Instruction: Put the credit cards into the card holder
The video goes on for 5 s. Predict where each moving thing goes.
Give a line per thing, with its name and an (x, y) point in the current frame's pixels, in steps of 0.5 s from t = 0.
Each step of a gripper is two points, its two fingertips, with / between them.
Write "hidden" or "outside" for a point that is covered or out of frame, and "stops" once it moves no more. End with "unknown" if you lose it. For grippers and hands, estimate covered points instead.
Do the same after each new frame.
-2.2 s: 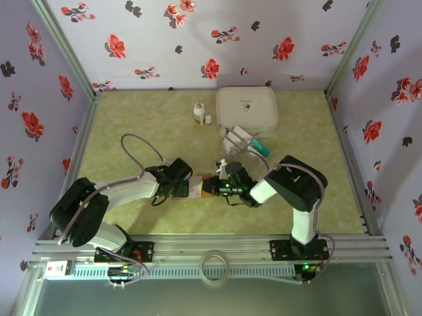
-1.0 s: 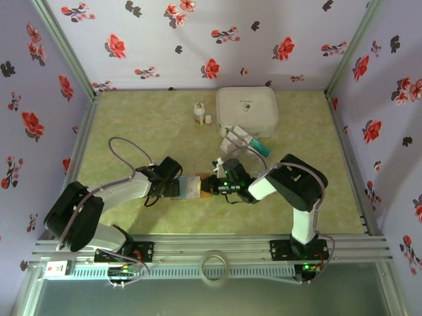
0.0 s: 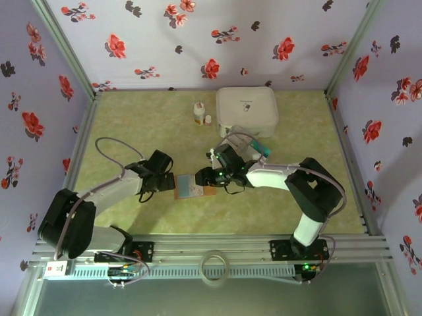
white patterned credit card: (196, 185) (196, 185) (196, 185) (194, 185) (191, 185) (187, 186) (186, 186) stops
robot's left gripper: (144, 187)/(168, 182) (143, 189)/(166, 187) (144, 189)/(167, 187) (145, 188)/(168, 187) (145, 187)/(168, 187) (145, 187)/(168, 187) (144, 188)/(167, 186) (144, 188)/(168, 186) (145, 188)/(168, 186) (144, 188)/(168, 186) (134, 182)/(158, 177)
robot's right gripper: (196, 181)/(204, 181) (209, 177)/(209, 177) (206, 183)/(206, 183) (202, 184)/(202, 184) (196, 183)/(196, 183) (194, 184)/(194, 184) (199, 182)/(199, 182) (196, 182)/(196, 182) (191, 183)/(191, 183) (189, 182)/(191, 182) (207, 171)/(215, 170)

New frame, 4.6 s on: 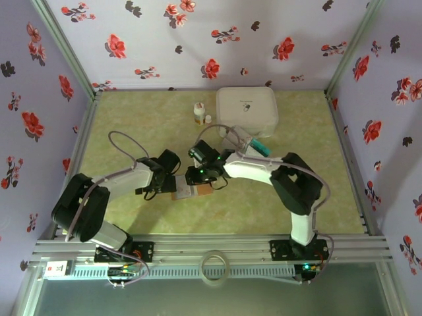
brown card holder: (191, 185) (191, 186) (192, 186) (195, 186) (200, 186) (197, 186) (194, 186) (193, 187) (192, 187) (193, 186) (195, 185)
robot's left gripper: (144, 188)/(167, 186) (133, 181)/(157, 174) (136, 184)/(160, 177) (144, 184)/(167, 178) (156, 187)/(178, 181) (168, 189)/(190, 185) (173, 187)/(194, 183) (173, 187)/(194, 184) (171, 188)/(192, 185) (173, 186)/(194, 183) (177, 178)/(199, 174)
robot's right gripper: (190, 181)/(195, 180) (211, 171)/(220, 171) (216, 178)/(221, 178) (225, 180)/(225, 180) (228, 179)/(228, 179) (226, 182)/(226, 182) (222, 184)/(222, 184) stops

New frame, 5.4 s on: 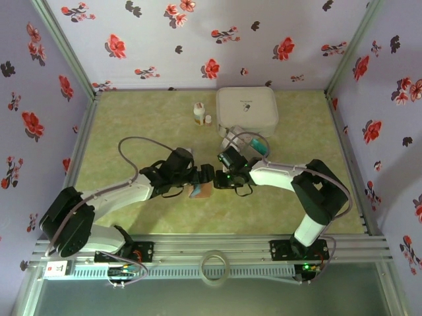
robot's left gripper: (192, 176)/(212, 172) (198, 182)/(217, 176) (194, 181)/(214, 176) (160, 165)/(179, 155) (152, 175)/(173, 166) (159, 175)/(181, 170) (168, 175)/(190, 173) stops
robot's right gripper: (217, 184)/(221, 183) (228, 173)/(236, 174) (232, 173)/(239, 174) (201, 178)/(205, 177) (195, 184)/(195, 184) (202, 190)/(202, 190) (201, 189)/(201, 189) (202, 186)/(204, 186) (211, 179)/(217, 179) (214, 182)/(217, 182) (212, 182)/(214, 181)

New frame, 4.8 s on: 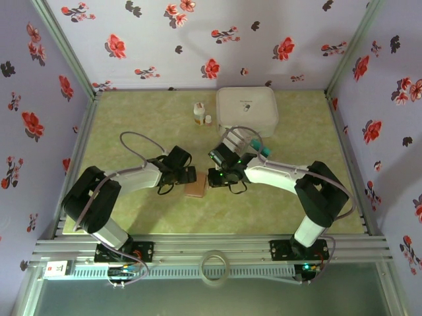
robot's left gripper: (168, 178)/(190, 175) (168, 178)/(190, 175) (170, 180)/(192, 177) (171, 180)/(193, 178) (171, 180)/(193, 178) (170, 180)/(193, 178) (169, 181)/(191, 178) (165, 181)/(187, 176) (159, 183)/(180, 177) (153, 181)/(175, 173) (154, 174)/(176, 168)
robot's right gripper: (212, 181)/(215, 181) (214, 184)/(216, 184) (221, 178)/(221, 178) (218, 178)/(218, 178) (207, 181)/(207, 181) (204, 181)/(204, 181) (203, 181)/(203, 181) (202, 182)/(202, 182) (197, 182)/(203, 182) (201, 176)/(210, 175) (240, 162)/(258, 164)

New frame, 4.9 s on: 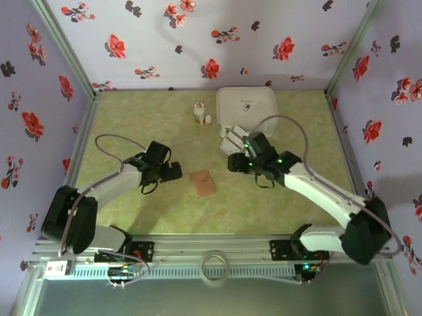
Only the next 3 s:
robot's left gripper: (154, 178)/(176, 172) (140, 152)/(164, 148) (112, 153)/(139, 150) (98, 150)/(123, 145) (112, 149)/(136, 147) (117, 148)/(140, 147) (115, 146)/(138, 145)
robot's right gripper: (231, 162)/(246, 163) (278, 156)/(303, 164) (305, 150)/(328, 164) (309, 155)/(331, 167) (297, 148)/(319, 157) (288, 144)/(310, 150) (285, 142)/(307, 147)

